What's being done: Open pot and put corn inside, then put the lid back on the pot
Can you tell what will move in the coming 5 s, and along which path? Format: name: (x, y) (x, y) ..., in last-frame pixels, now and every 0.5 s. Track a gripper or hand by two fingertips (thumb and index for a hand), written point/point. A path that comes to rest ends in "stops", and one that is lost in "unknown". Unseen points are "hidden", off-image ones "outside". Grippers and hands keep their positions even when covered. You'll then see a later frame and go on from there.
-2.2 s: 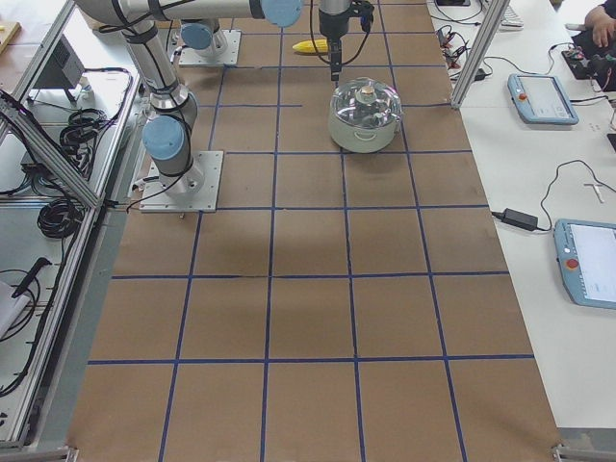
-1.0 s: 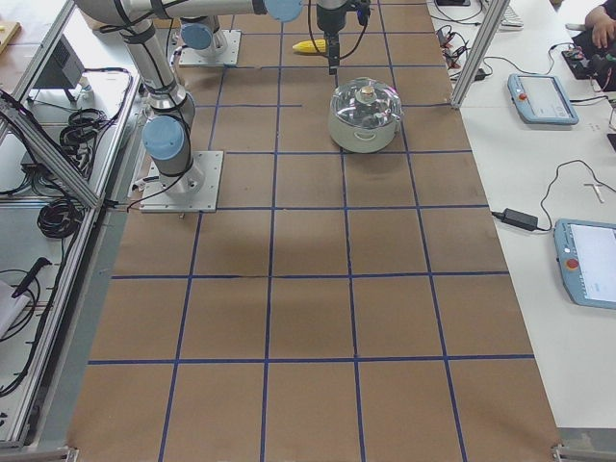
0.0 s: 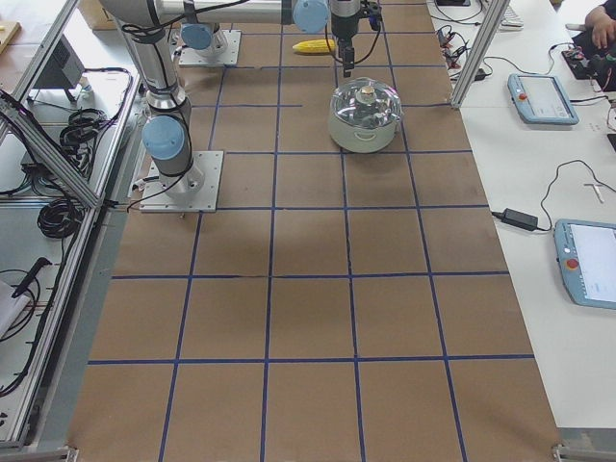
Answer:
robot's right gripper: (348, 63)/(354, 81) (356, 72)/(362, 90) (361, 74)/(367, 91) (366, 74)/(372, 92) (368, 80)/(373, 97) (366, 84)/(371, 101) (366, 87)/(371, 103) stops

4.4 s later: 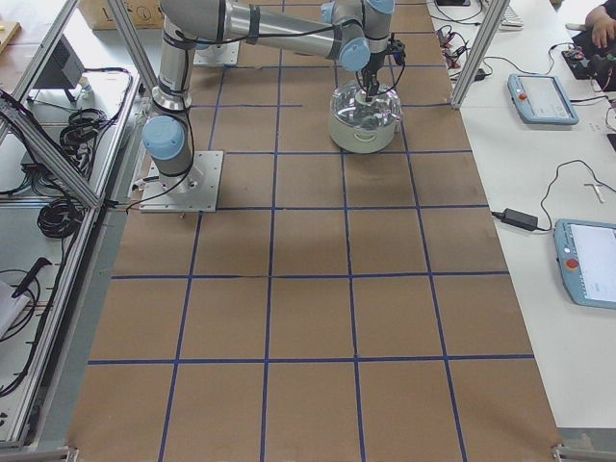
glass pot lid: (366, 102) (366, 98) (366, 94) (357, 80) (344, 78) (331, 82) (327, 83) (324, 85) (322, 86) (321, 94) (319, 103)
yellow corn cob: hidden hidden (314, 46) (314, 46) (314, 46) (314, 46) (319, 45) (325, 45) (332, 44) (348, 55) (364, 67)
robot's left gripper: outside outside outside outside/(327, 2) (321, 24)/(321, 35) (319, 38)/(319, 49) (319, 46)/(319, 54) (325, 46)/(325, 51) (339, 47)/(339, 53) (355, 54)/(355, 59) (372, 71)/(372, 77)
robot's right gripper: (365, 92)/(368, 102) (365, 91)/(368, 100) (366, 85)/(369, 94) (360, 67)/(363, 77) (336, 60)/(339, 70) (331, 66)/(333, 76) (324, 70)/(326, 80) (323, 70)/(325, 80) (323, 71)/(325, 81) (326, 81)/(328, 91) (318, 89)/(320, 99)

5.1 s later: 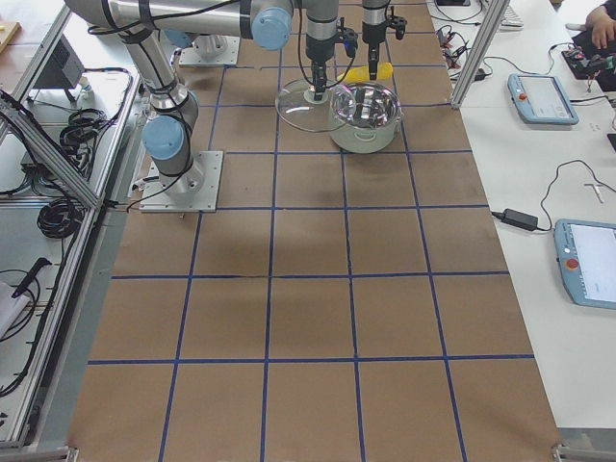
glass pot lid: (316, 105) (313, 108) (315, 106) (319, 102) (332, 91) (344, 88) (353, 92) (362, 96) (364, 98) stops
yellow corn cob: (367, 73) (368, 86) (368, 100) (367, 116) stops
person's hand: (612, 38)/(603, 48) (612, 38)/(603, 48) (612, 38)/(603, 48) (612, 38)/(603, 48) (612, 38)/(603, 48) (612, 38)/(603, 48) (612, 38)/(603, 48) (612, 38)/(603, 47) (612, 38)/(603, 47) (612, 38)/(603, 47) (600, 34)/(592, 40)
robot's left gripper: (374, 76)/(374, 81) (377, 90)/(376, 94) (377, 84)/(376, 96) (378, 65)/(376, 79) (360, 24)/(359, 37) outside/(338, 1) outside outside stops
robot's right gripper: (317, 91)/(318, 101) (314, 94)/(315, 105) (313, 94)/(315, 105) (317, 91)/(318, 101) (332, 76)/(335, 85) (356, 72)/(359, 81) (364, 80)/(368, 89) (364, 83)/(368, 93) (364, 85)/(367, 94) stops

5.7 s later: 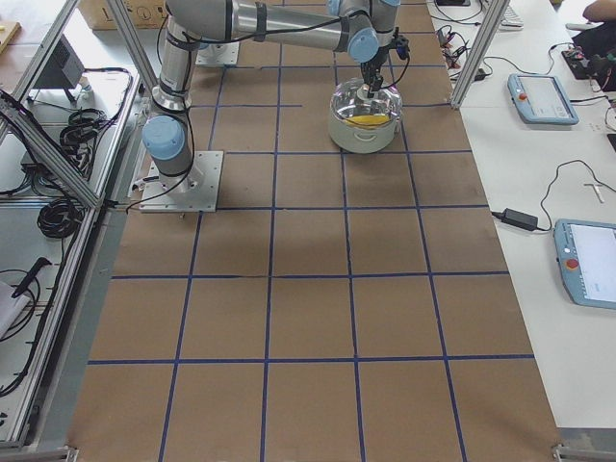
robot's right gripper: (366, 89)/(370, 98) (366, 88)/(370, 97) (364, 89)/(367, 98) (364, 89)/(368, 98) (366, 80)/(373, 96) (358, 59)/(364, 76) (328, 60)/(332, 77) (324, 63)/(327, 81) (331, 58)/(334, 76) (347, 52)/(352, 70) (361, 61)/(368, 78)

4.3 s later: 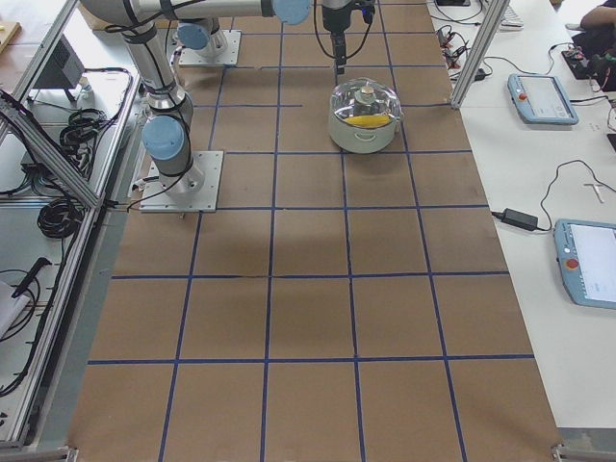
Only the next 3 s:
robot's right gripper: (338, 56)/(341, 74) (355, 54)/(362, 71) (364, 72)/(371, 89) (366, 79)/(372, 95) stops

